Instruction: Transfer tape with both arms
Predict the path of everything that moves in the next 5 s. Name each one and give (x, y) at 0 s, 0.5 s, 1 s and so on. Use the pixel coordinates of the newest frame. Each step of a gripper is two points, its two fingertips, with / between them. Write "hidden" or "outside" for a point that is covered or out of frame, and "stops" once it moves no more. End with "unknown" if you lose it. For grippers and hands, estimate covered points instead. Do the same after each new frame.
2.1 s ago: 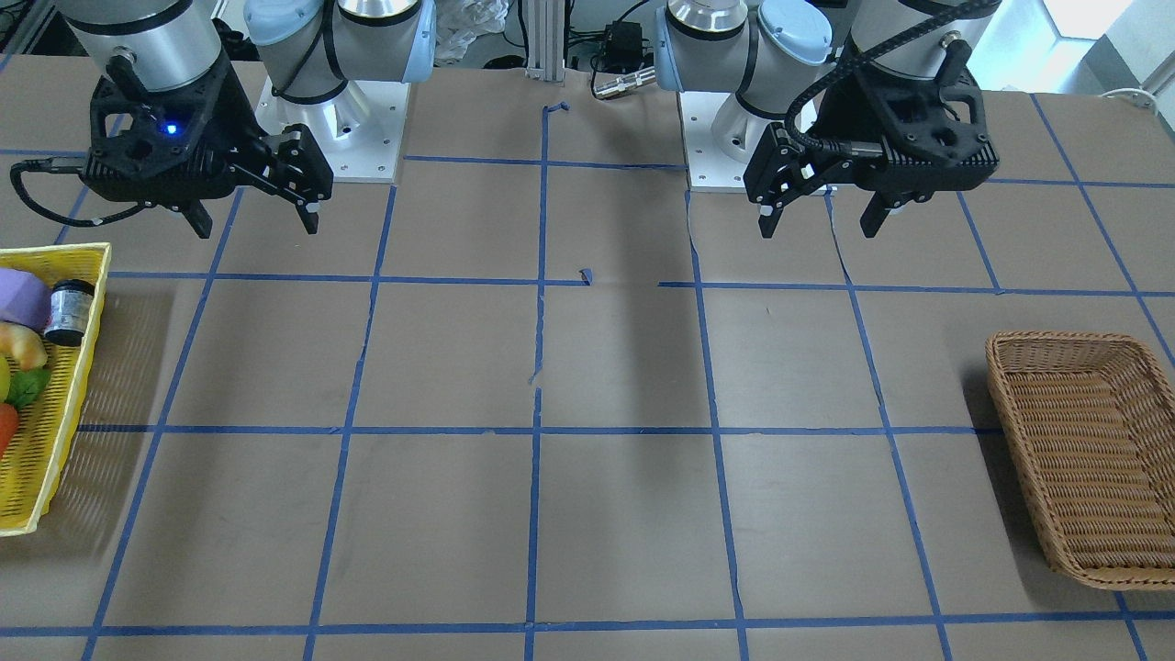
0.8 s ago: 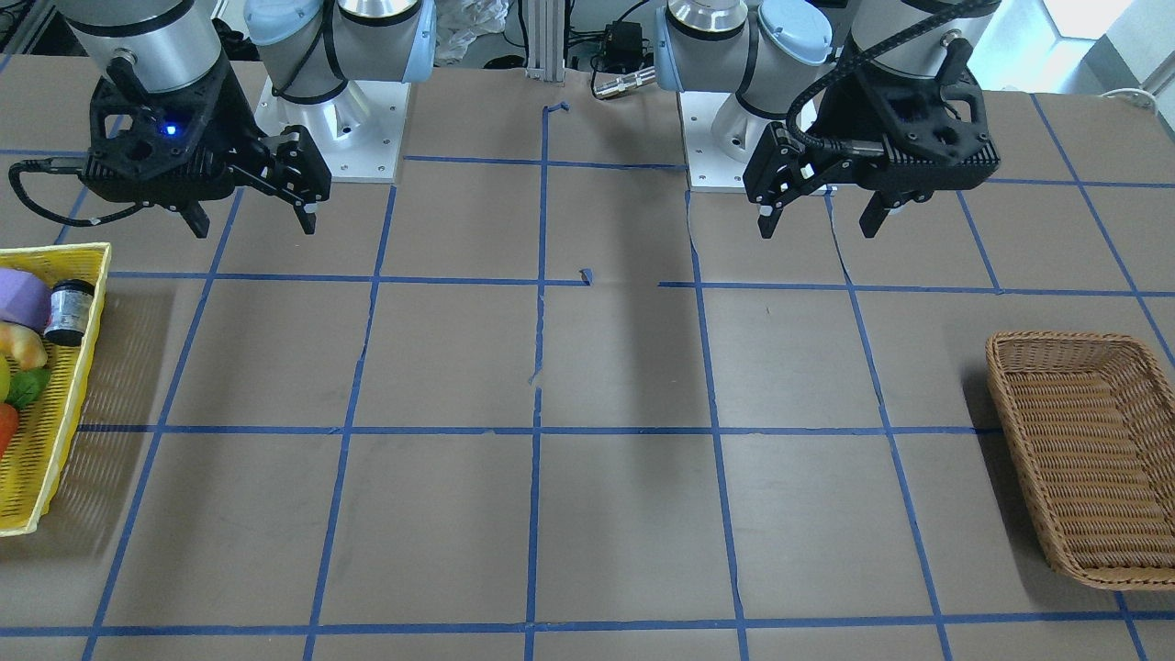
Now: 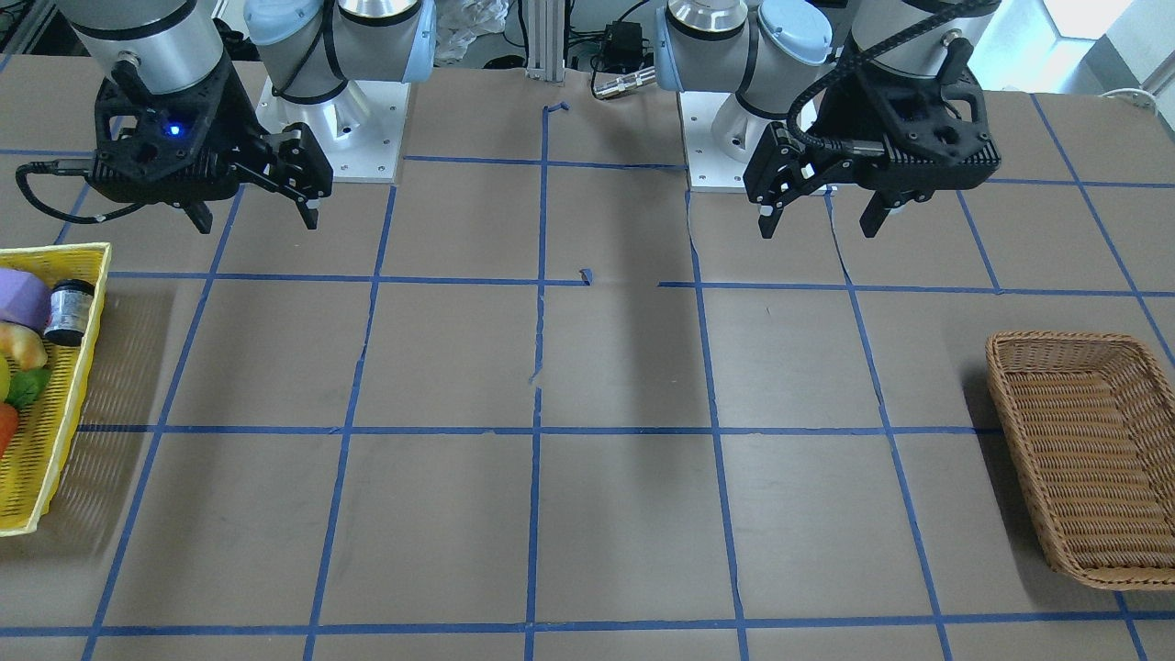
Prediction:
yellow tape roll: hidden hidden hidden hidden hidden hidden hidden hidden hidden (316, 439) (364, 449)
robot's right gripper: (310, 223)/(213, 227) (309, 227)/(211, 230) (235, 261)/(134, 257) (78, 297)/outside outside outside (18, 351)/outside outside outside (250, 388)/(230, 387) (455, 457)/(438, 452)

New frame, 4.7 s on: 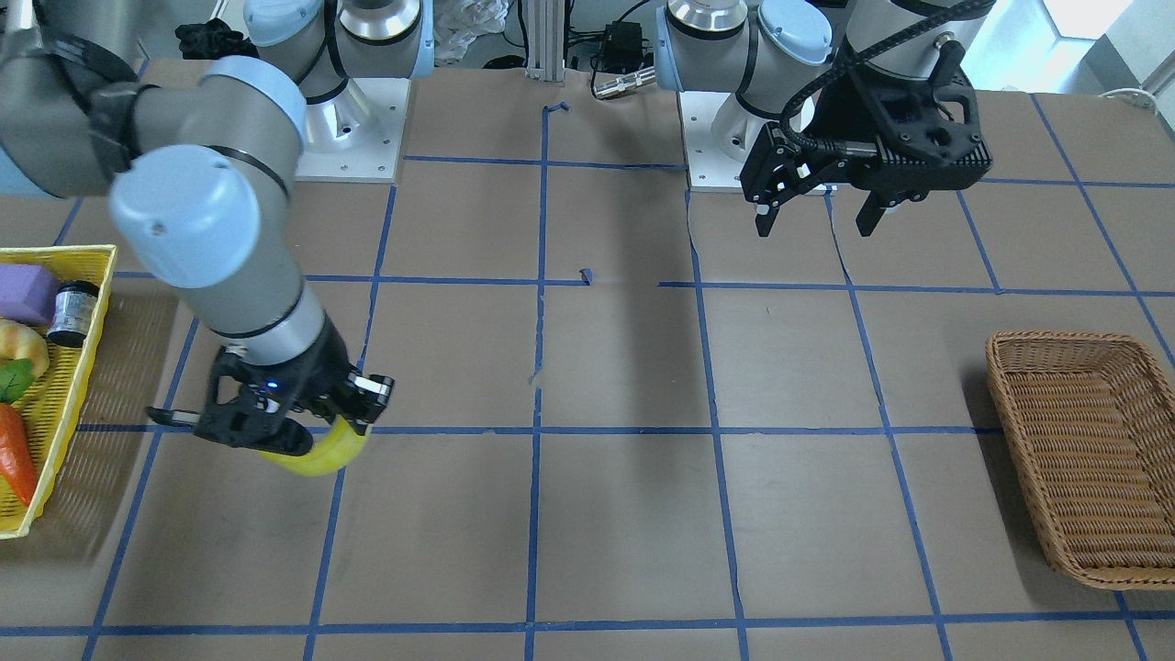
yellow tape roll: (316, 439) (400, 456) (485, 474) (529, 483) (534, 483) (538, 483) (538, 483) (545, 482) (566, 478) (776, 460) (1042, 441)
robot's left gripper: (856, 230)/(764, 231) (869, 233)/(779, 236) (857, 265)/(770, 266) (840, 292)/(756, 292) (822, 331)/(742, 330) (720, 421)/(646, 416) (630, 473)/(560, 467) (605, 481)/(550, 477) (592, 481)/(575, 480) (804, 466)/(785, 464) (1085, 453)/(1065, 449)
robot's right gripper: (359, 425)/(340, 422) (517, 478)/(501, 472) (566, 504)/(551, 498) (580, 497)/(559, 488) (516, 469)/(440, 445) (330, 358)/(242, 340) (314, 307)/(230, 289) (306, 300)/(220, 285) (309, 268)/(222, 254) (315, 253)/(229, 239) (323, 247)/(237, 233)

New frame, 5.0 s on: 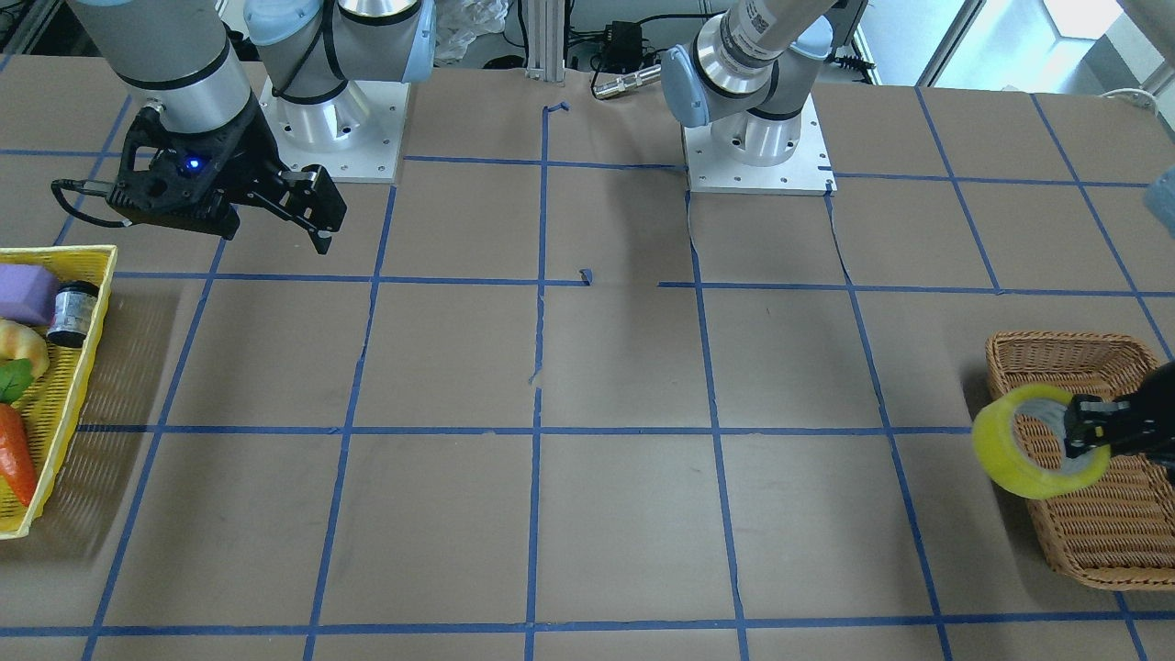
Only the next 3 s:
yellow tape roll: (1041, 441) (1114, 459) (1113, 465) (1102, 469) (1092, 473) stops
robot's left gripper: (1082, 453)/(1062, 449) (1173, 470)/(1154, 466) (1145, 480)/(1127, 476) (1136, 465)/(1088, 457) (971, 407)/(911, 404) (789, 278)/(716, 275) (831, 221)/(740, 224)

